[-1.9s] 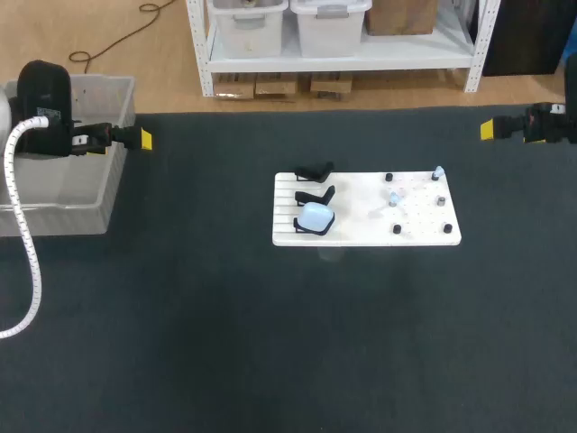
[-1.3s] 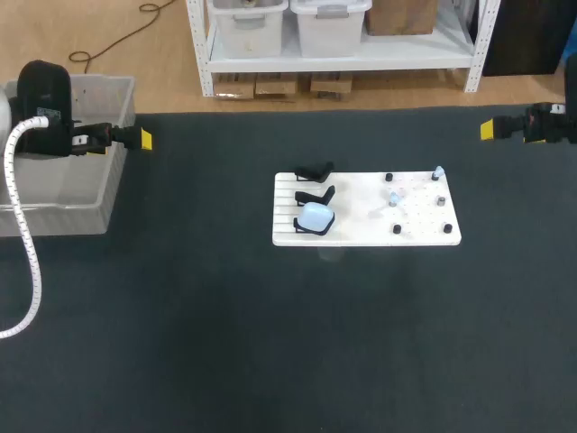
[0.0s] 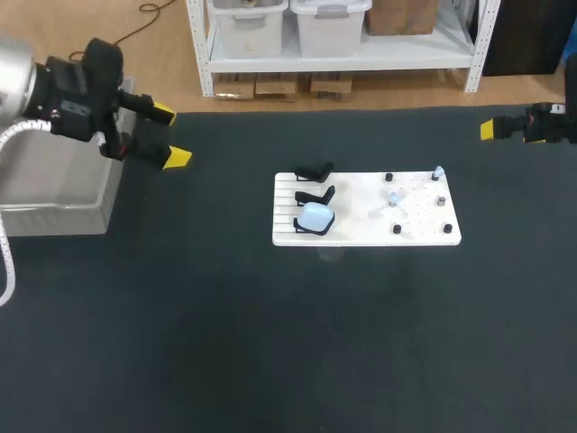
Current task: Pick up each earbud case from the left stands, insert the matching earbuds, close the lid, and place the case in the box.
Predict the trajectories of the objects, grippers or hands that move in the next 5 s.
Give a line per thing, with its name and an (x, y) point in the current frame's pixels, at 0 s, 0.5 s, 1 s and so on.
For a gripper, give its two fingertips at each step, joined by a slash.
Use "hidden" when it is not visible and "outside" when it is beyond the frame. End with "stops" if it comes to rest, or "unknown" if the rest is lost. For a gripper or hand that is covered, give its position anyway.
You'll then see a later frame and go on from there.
robot's left gripper: (171, 120)/(186, 156) (216, 133)/(217, 176) (237, 151)/(237, 192) (252, 170)/(253, 211) (273, 180)/(270, 221) (287, 182)/(283, 220) (294, 188)/(290, 226) (299, 196)/(296, 229) (304, 200)/(303, 228) (308, 202)/(308, 227) (311, 206)/(310, 228)

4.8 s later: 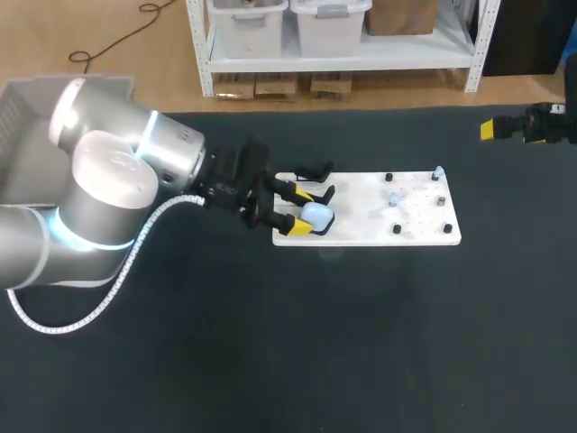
light blue earbud case: (316, 216) (316, 216) (315, 213) (311, 203) (308, 168) (305, 162) (307, 163) (308, 166) (303, 168) (301, 171) (300, 172)
robot's left gripper: (310, 204)/(309, 228) (311, 208)/(311, 226) (311, 214)/(310, 223) (308, 202)/(307, 212) (306, 166)/(305, 178) (301, 160)/(302, 172) (303, 161)/(304, 173) (307, 164)/(307, 175) (303, 165)/(302, 177) (300, 169)/(299, 181) (300, 170)/(299, 182)
robot's right gripper: (484, 134)/(524, 137) (484, 134)/(524, 137) (484, 134)/(524, 137) (484, 134)/(524, 137) (484, 134)/(524, 137) (484, 134)/(524, 137) (484, 134)/(524, 137) (467, 147)/(508, 142) (439, 173)/(480, 163) (422, 183)/(466, 172) (400, 191)/(446, 177)

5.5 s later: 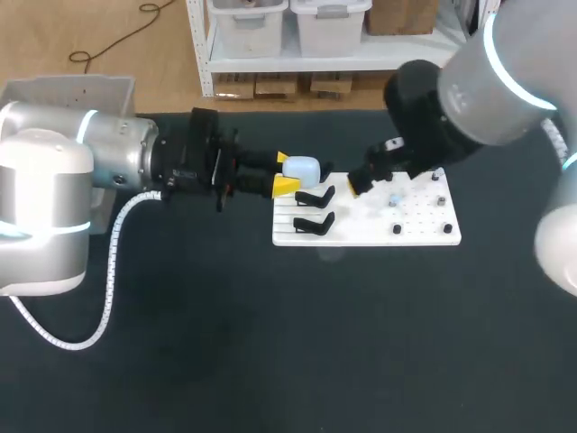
robot's right gripper: (356, 192)/(408, 174) (326, 189)/(379, 171) (311, 186)/(363, 168) (310, 182)/(361, 165) (308, 176)/(360, 158) (313, 147)/(366, 126) (390, 143)/(445, 114) (431, 155)/(482, 128) (427, 168)/(472, 142) (432, 173)/(465, 154) (435, 180)/(457, 169)

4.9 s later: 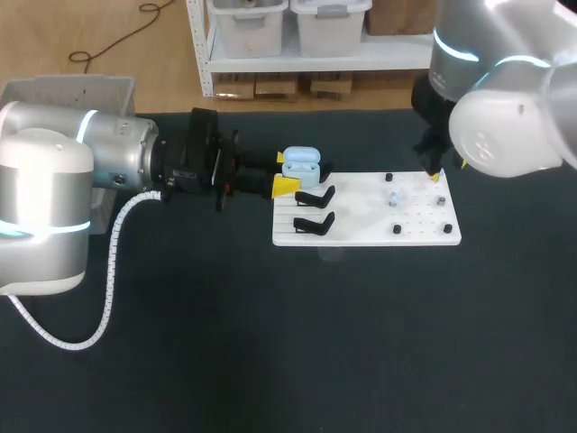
light blue earbud: hidden hidden hidden (438, 172) (438, 172) (438, 172) (441, 170) (439, 168) (429, 166) (400, 165) (379, 164)
robot's right gripper: (436, 178)/(457, 167) (433, 179)/(454, 170) (433, 179)/(452, 170) (433, 177)/(450, 169) (434, 179)/(449, 172) (435, 179)/(447, 172) (437, 178)/(445, 174) (441, 166)/(450, 162) (426, 174)/(436, 169) (384, 171)/(394, 165) (384, 173)/(395, 167)

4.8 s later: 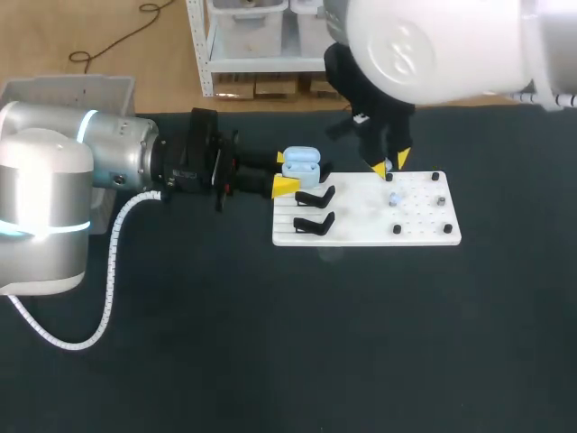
light blue earbud: (389, 166) (363, 160) (336, 155) (323, 152) (310, 149) (306, 152) (301, 156) (300, 158) (302, 159) (303, 160) (305, 163)
robot's right gripper: (384, 173)/(395, 168) (361, 170)/(373, 166) (323, 161)/(335, 161) (324, 161)/(337, 161) (308, 154)/(320, 155) (301, 156)/(313, 158) (295, 158)/(307, 160) (301, 162)/(312, 165) (302, 163)/(313, 166) (303, 162)/(314, 165) (299, 166)/(311, 169)

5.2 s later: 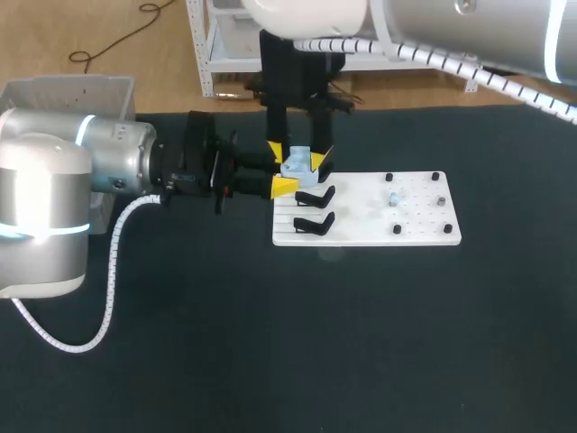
robot's right gripper: (289, 162)/(314, 169) (292, 148)/(339, 152) (342, 130)/(392, 137) (393, 134)/(446, 146) (393, 166)/(431, 177) (386, 184)/(412, 193) (383, 192)/(407, 201) (385, 197)/(406, 205) stops

